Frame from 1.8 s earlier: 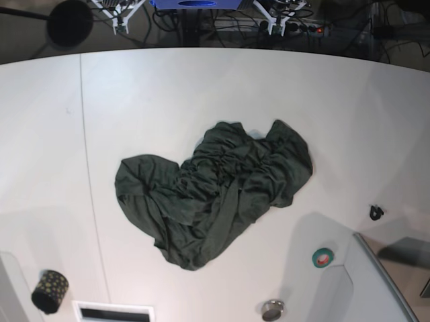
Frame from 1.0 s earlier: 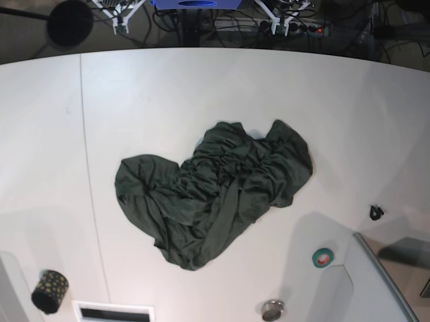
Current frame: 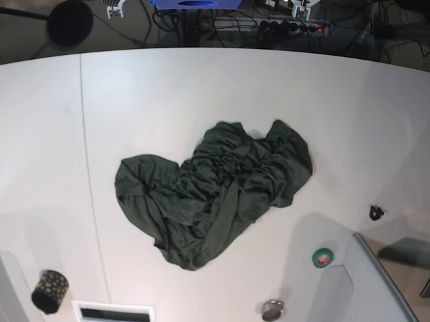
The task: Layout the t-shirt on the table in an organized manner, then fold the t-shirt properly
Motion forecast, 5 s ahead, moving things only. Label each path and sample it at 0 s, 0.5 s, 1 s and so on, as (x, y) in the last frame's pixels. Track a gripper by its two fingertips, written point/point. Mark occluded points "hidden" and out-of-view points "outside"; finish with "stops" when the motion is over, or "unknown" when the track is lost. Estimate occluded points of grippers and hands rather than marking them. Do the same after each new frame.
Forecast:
dark green t-shirt: (215, 188) (215, 188) (215, 188) (218, 187) (228, 184) (242, 174) (248, 170) (249, 170) (246, 169) stops
robot's left gripper: (294, 3)/(294, 3) (295, 33)/(295, 33) (285, 155)/(285, 155) (282, 151)/(271, 150) (300, 140)/(290, 139) (336, 125)/(327, 124) (370, 145)/(360, 145) (358, 148)/(348, 148) (358, 137)/(347, 137) (356, 135)/(346, 135) (350, 130)/(339, 131)
robot's right gripper: outside (88, 33)/(87, 33) (123, 161)/(90, 168) (125, 187)/(98, 191) (141, 189)/(114, 194) (150, 187)/(123, 192) (148, 184)/(121, 189) (147, 183)/(125, 187) (113, 192)/(111, 192) (111, 194)/(104, 194) (150, 201)/(124, 207)

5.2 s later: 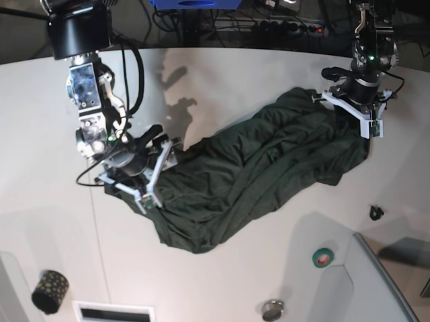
dark green t-shirt: (243, 169) (243, 169) (243, 169) (244, 168) (243, 167) (231, 163) (208, 152) (202, 147) stops
robot's left gripper: (350, 124)/(341, 125) (348, 96)/(348, 96) (367, 85)/(366, 85) (390, 83)/(390, 83) (336, 128)/(336, 128) (312, 111)/(312, 111) (310, 117)/(310, 117) (344, 138)/(343, 139) (369, 88)/(368, 88) (380, 80)/(380, 80) (325, 123)/(324, 123)
robot's right gripper: (177, 175)/(151, 187) (211, 166)/(188, 183) (242, 191)/(218, 203) (241, 182)/(218, 191) (164, 192)/(159, 194) (123, 180)/(118, 180) (106, 139)/(101, 139) (126, 165)/(100, 167) (199, 172)/(175, 180) (200, 179)/(176, 181) (191, 182)/(174, 182)

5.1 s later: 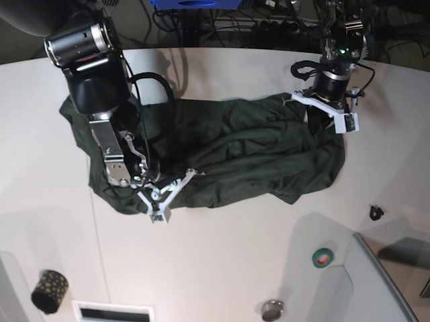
dark green t-shirt: (200, 147) (202, 148) (202, 150) (200, 151) (200, 157) (199, 165) stops
robot's left gripper: (315, 130)/(314, 131) (302, 116)/(302, 116) (334, 105)/(334, 105) (308, 137)/(307, 137) (300, 171)/(300, 171) (319, 194)/(319, 194) (375, 117)/(374, 117) (357, 102)/(349, 112) (345, 113)/(325, 132) (336, 134)/(324, 149) (314, 141)/(313, 142)
robot's right gripper: (184, 183)/(181, 183) (174, 224)/(172, 224) (134, 255)/(132, 254) (161, 213)/(133, 216) (133, 129)/(107, 132) (113, 120)/(87, 121) (118, 120)/(92, 122) (118, 119)/(92, 122) (116, 110)/(92, 112) (116, 114)/(91, 116) (114, 118)/(89, 119)

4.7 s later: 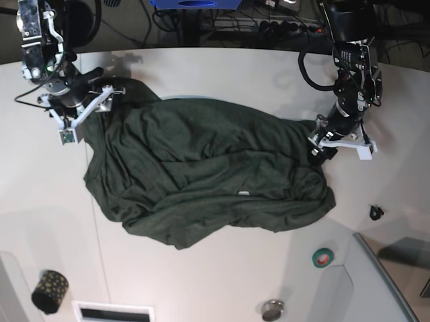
robot's left gripper: (324, 140)/(311, 154) (319, 140)/(319, 141) (336, 180)/(335, 180) (326, 220)/(325, 221) (318, 236)/(317, 237) (326, 254)/(325, 255) (326, 242)/(325, 243) (306, 253)/(305, 254) (317, 232)/(316, 233) (319, 211)/(318, 212) (329, 195)/(328, 195)
robot's right gripper: (115, 118)/(91, 120) (97, 127)/(73, 126) (96, 128)/(73, 127) (126, 102)/(102, 111) (213, 93)/(192, 112) (184, 115)/(160, 129) (189, 123)/(165, 138) (236, 103)/(217, 123) (250, 99)/(230, 116) (230, 93)/(225, 96) (230, 80)/(227, 82)

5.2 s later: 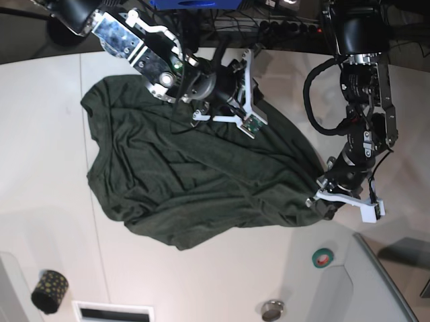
dark green t-shirt: (194, 162) (195, 162) (195, 162) (196, 163) (196, 163) (197, 162) (201, 160) (205, 158) (208, 157) (207, 155) (198, 154)
robot's left gripper: (322, 211)/(321, 211) (318, 229)/(317, 230) (313, 212)/(286, 227) (316, 175)/(306, 180) (344, 145)/(325, 164) (312, 168)/(301, 177) (326, 157)/(325, 158) (367, 96)/(366, 97) (372, 96)/(362, 103) (375, 92)/(351, 109) (363, 103)/(337, 118)
robot's right gripper: (264, 95)/(262, 98) (249, 119)/(246, 121) (241, 108)/(239, 110) (235, 105)/(233, 107) (235, 103)/(233, 105) (235, 103)/(233, 105) (235, 104)/(232, 106) (231, 104)/(228, 106) (190, 122)/(187, 123) (130, 116)/(127, 117) (81, 123)/(78, 123)

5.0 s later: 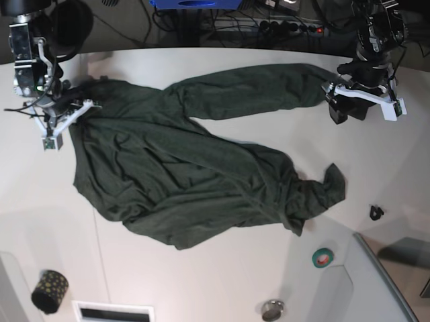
robot's left gripper: (363, 103)/(337, 118) (368, 144)/(341, 159) (356, 148)/(330, 160) outside/(419, 117) (422, 110)/(410, 115) (318, 158)/(289, 170) (285, 179)/(257, 193) (272, 182)/(261, 187) (287, 173)/(286, 173) (305, 105)/(304, 105) (363, 93)/(344, 105)
robot's right gripper: (81, 123)/(78, 123) (91, 156)/(87, 156) (231, 153)/(204, 171) (288, 164)/(266, 181) (278, 171)/(256, 186) (163, 175)/(137, 180) (140, 159)/(115, 161) (134, 163)/(109, 165) (133, 163)/(108, 164) (133, 163)/(108, 164) (115, 165)/(89, 166)

